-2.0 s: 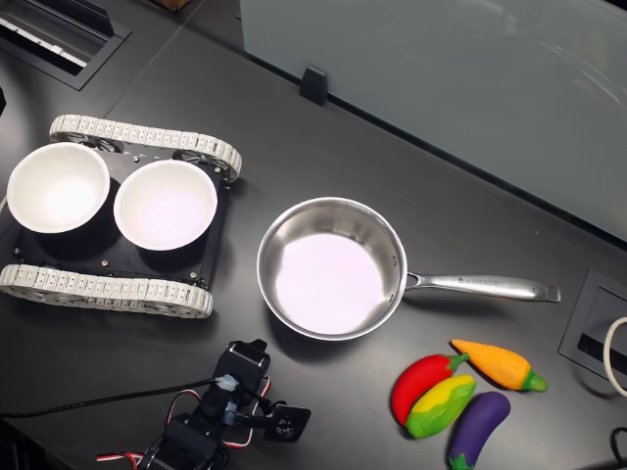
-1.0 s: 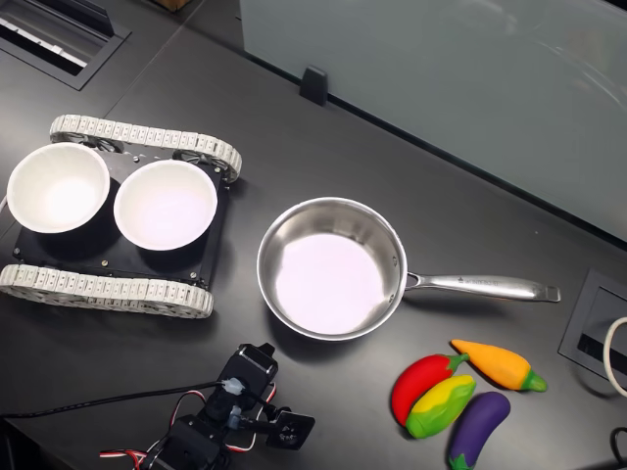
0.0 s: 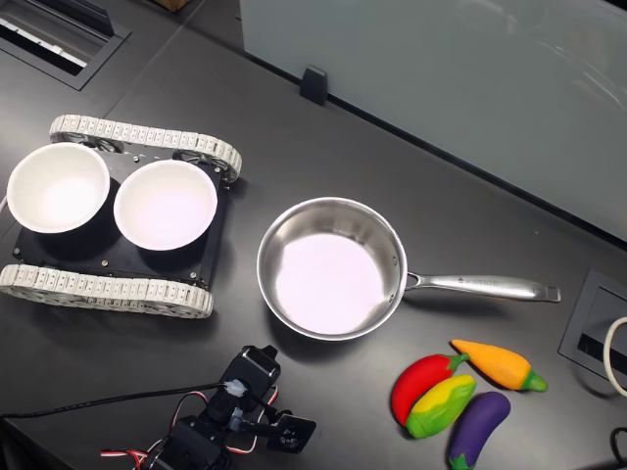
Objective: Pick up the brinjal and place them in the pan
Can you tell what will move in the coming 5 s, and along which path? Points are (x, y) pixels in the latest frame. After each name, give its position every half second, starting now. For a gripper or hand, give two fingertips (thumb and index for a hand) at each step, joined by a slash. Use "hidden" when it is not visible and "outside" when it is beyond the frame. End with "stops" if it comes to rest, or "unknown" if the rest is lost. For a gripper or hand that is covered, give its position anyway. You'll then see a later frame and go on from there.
robot's right gripper: (273, 350)/(272, 351) (268, 351)/(267, 353) (274, 355)/(273, 357) (299, 361)/(298, 362) (339, 378)/(338, 379) (387, 416)/(385, 417) (422, 437)/(420, 438) (435, 441)/(433, 443) (477, 437)/(456, 447) (512, 422)/(453, 454) (520, 420)/(457, 460)

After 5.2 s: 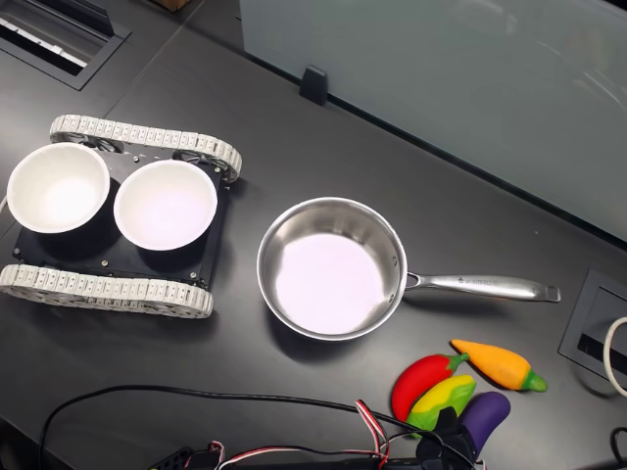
purple toy brinjal: (478, 429) (478, 429) (478, 429) (478, 428) (481, 426) (483, 422) (482, 421) (482, 421) (491, 423) (501, 427) (503, 428)
human hand: outside outside (2, 464)/(8, 443) (2, 465)/(5, 441) (4, 456)/(4, 438) (18, 406)/(1, 397) outside outside outside outside outside
robot's right gripper: (531, 423)/(467, 463) (532, 414)/(475, 454) (534, 432)/(477, 468) (539, 434)/(483, 468) (538, 417)/(483, 456) (529, 400)/(468, 446) (530, 398)/(470, 446) (521, 408)/(464, 451) (511, 422)/(475, 450) (481, 439)/(473, 446) (477, 423)/(469, 429)

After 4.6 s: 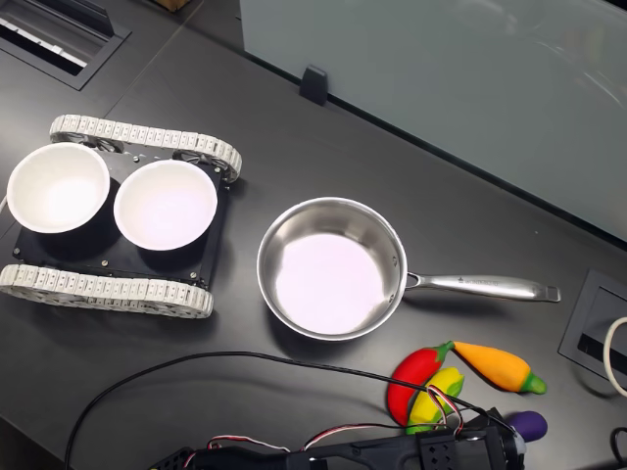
purple toy brinjal: (503, 428) (503, 428) (496, 423) (480, 392) (502, 392) (495, 373) (475, 343) (447, 305) (419, 267) (378, 247) (349, 243)
red toy chili pepper: (411, 380) (411, 380) (410, 377) (400, 348) stops
yellow and green toy corn: (434, 405) (434, 405) (431, 402) (415, 370) (429, 407) (442, 404) (448, 402) stops
robot's right gripper: (480, 437)/(472, 444) (477, 421)/(469, 427) (469, 402)/(460, 407) (464, 381)/(455, 386) (492, 378)/(483, 383) (495, 357)/(486, 362) (485, 323)/(476, 328) (463, 290)/(455, 296) (420, 242)/(414, 248) (376, 229)/(371, 235) (346, 230)/(342, 237)

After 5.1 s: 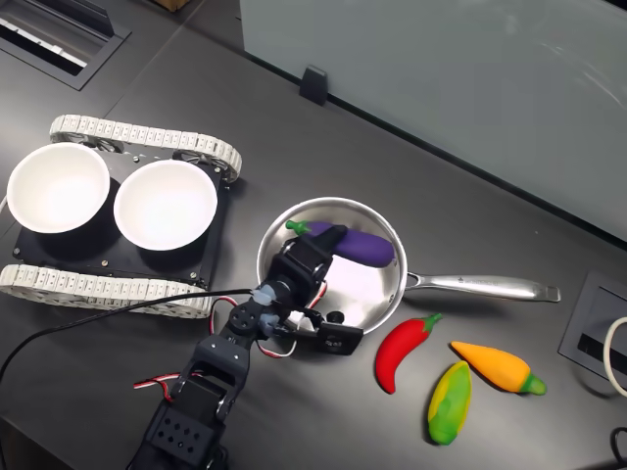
purple toy brinjal: (344, 243) (334, 243) (326, 252) (338, 257) (358, 257) (363, 257) stops
robot's right gripper: (340, 230)/(336, 237) (332, 227)/(329, 233) (328, 239)/(320, 256) (335, 224)/(316, 262) (333, 203)/(311, 257) (318, 235)/(316, 242) (316, 231)/(316, 232) (315, 241)/(315, 242) (300, 284)/(300, 284) (280, 303)/(280, 304) (272, 319)/(272, 320)

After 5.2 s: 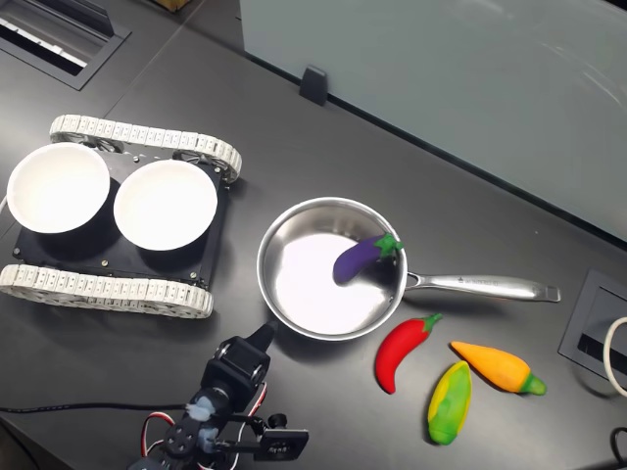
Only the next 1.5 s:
robot's right gripper: (273, 324)/(272, 325) (265, 338)/(264, 339) (262, 354)/(261, 356) (263, 355)/(262, 356)

